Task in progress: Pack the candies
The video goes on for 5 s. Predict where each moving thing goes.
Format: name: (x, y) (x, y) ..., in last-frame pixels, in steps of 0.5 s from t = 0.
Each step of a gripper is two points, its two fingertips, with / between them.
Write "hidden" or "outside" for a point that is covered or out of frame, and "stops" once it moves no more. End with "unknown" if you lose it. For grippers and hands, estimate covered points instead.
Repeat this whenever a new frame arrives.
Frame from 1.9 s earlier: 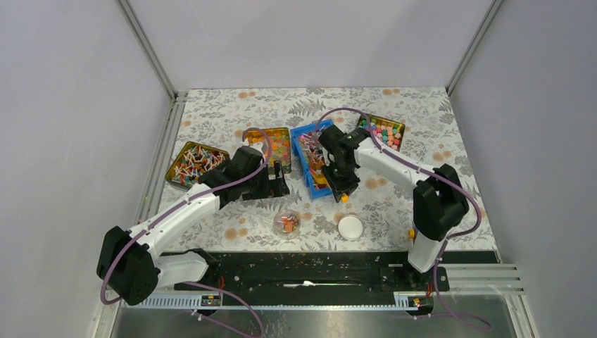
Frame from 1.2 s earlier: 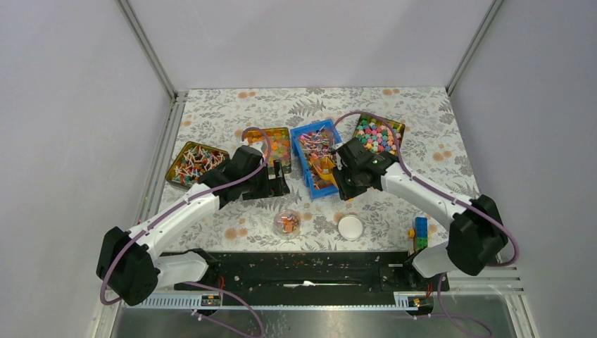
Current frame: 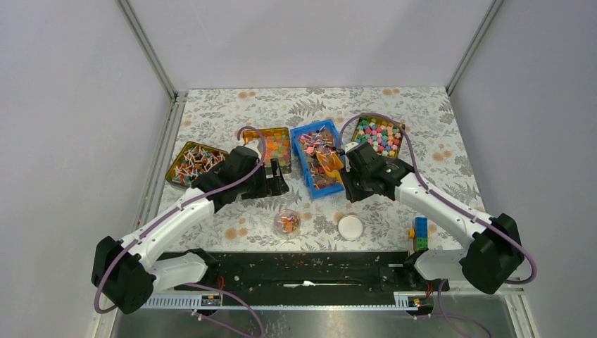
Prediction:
orange plastic scoop: (336, 173) (340, 175) (342, 180) (343, 184) (342, 189) (336, 194) (329, 203) (323, 213) (320, 220) (317, 224) (319, 228)
robot's left gripper: (263, 192)/(288, 188) (261, 195)/(285, 192) (260, 198)/(284, 193) (259, 196)/(283, 192) (258, 197)/(282, 193) (255, 194)/(279, 189) (253, 196)/(277, 191) (253, 196)/(277, 190) (252, 198)/(276, 192) stops
robot's right gripper: (348, 197)/(354, 194) (352, 198)/(358, 195) (355, 205)/(361, 201) (358, 209)/(364, 205) (358, 213)/(364, 209) (355, 219)/(360, 214) (353, 227)/(357, 221) (350, 234)/(353, 227) (351, 240)/(354, 233) stops

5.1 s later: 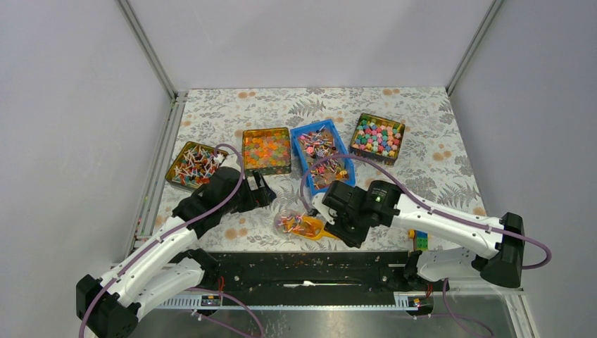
orange plastic scoop: (319, 229) (319, 229) (320, 229) (320, 230) (319, 229) (319, 229) (317, 225) (314, 220) (314, 211) (327, 194) (340, 182)
robot's right gripper: (348, 245)/(351, 237) (347, 244)/(349, 236) (345, 242)/(348, 235) (346, 242)/(349, 235) (343, 241)/(347, 234) (342, 241)/(346, 234) (343, 241)/(346, 234) (336, 234)/(340, 228) (335, 229)/(340, 223) (343, 214)/(349, 210) (356, 202)/(363, 198)

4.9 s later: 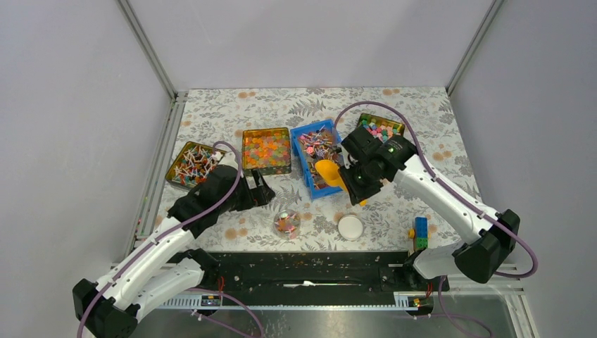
orange plastic scoop: (340, 181) (345, 185) (339, 182) (334, 181) (329, 178) (327, 173) (327, 167) (334, 172) (344, 180) (334, 199) (322, 221)
robot's left gripper: (250, 198)/(273, 193) (244, 183)/(270, 177) (243, 180)/(268, 174) (243, 180)/(268, 175) (243, 182)/(267, 176) (243, 183)/(267, 177) (243, 184)/(267, 178) (244, 184)/(269, 178) (247, 185)/(271, 180) (248, 186)/(273, 181) (248, 190)/(272, 184)
robot's right gripper: (353, 203)/(359, 199) (357, 203)/(364, 200) (350, 199)/(356, 196) (346, 198)/(353, 195) (337, 197)/(344, 195) (337, 194)/(343, 192) (335, 190)/(341, 188) (345, 193)/(351, 190) (358, 203)/(364, 200) (353, 223)/(358, 218) (346, 239)/(350, 233)

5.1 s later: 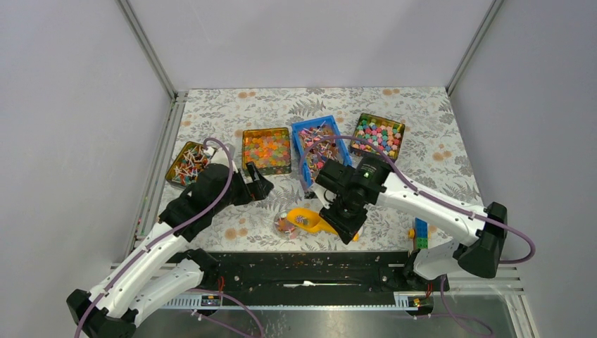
orange plastic scoop: (320, 224) (319, 229) (318, 228) (312, 227) (311, 226) (314, 217) (331, 202) (342, 185) (338, 181) (335, 178) (332, 175)
robot's right gripper: (345, 242)/(349, 236) (343, 244)/(347, 239) (340, 243)/(345, 237) (333, 241)/(338, 235) (332, 241)/(338, 236) (334, 236)/(339, 230) (349, 220)/(355, 216) (355, 204)/(362, 201) (350, 198)/(356, 195) (346, 195)/(352, 192) (343, 192)/(349, 189)

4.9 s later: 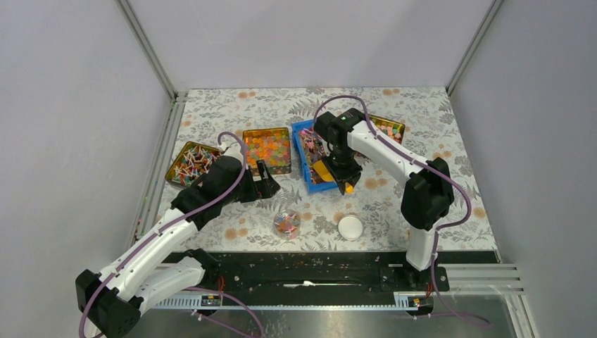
orange plastic scoop: (332, 176) (328, 173) (330, 174) (335, 178) (336, 178) (337, 179) (333, 189) (327, 202) (324, 215) (322, 221) (320, 226)
robot's left gripper: (254, 190)/(279, 186) (256, 190)/(280, 185) (257, 193)/(280, 188) (257, 192)/(281, 188) (257, 189)/(281, 186) (259, 175)/(282, 176) (257, 188)/(280, 189) (254, 189)/(279, 190) (253, 179)/(278, 179) stops
robot's right gripper: (343, 193)/(350, 190) (338, 189)/(344, 186) (337, 191)/(344, 189) (345, 199)/(352, 196) (349, 202)/(355, 200) (353, 202)/(359, 199) (350, 215)/(356, 211) (347, 225)/(353, 220) (347, 235)/(352, 229) (346, 240)/(350, 234) (343, 243)/(348, 237)

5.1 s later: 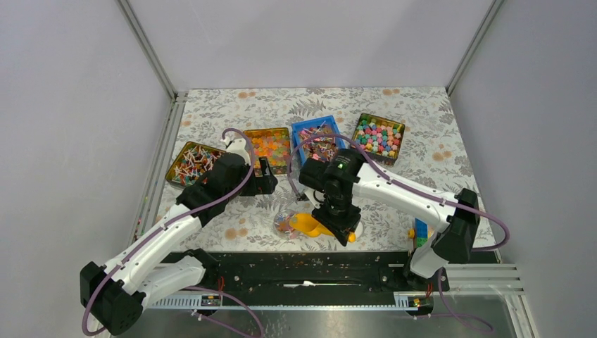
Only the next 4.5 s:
orange plastic scoop: (320, 227) (319, 225) (319, 222) (322, 220) (343, 218) (368, 212) (374, 202) (377, 198) (379, 203) (380, 203)
robot's left gripper: (250, 181)/(276, 180) (250, 180)/(276, 179) (250, 181)/(275, 180) (257, 188)/(281, 188) (259, 196)/(281, 194) (260, 197)/(283, 196) (268, 201)/(289, 199) (291, 196)/(309, 198) (323, 205)/(338, 213) (342, 219)/(354, 232)
robot's right gripper: (344, 244)/(348, 238) (341, 242)/(346, 236) (336, 239)/(342, 233) (341, 238)/(346, 232) (361, 239)/(368, 234) (377, 235)/(384, 232) (379, 223)/(386, 222) (379, 216)/(386, 215) (369, 213)/(395, 213) (385, 199)/(407, 213)

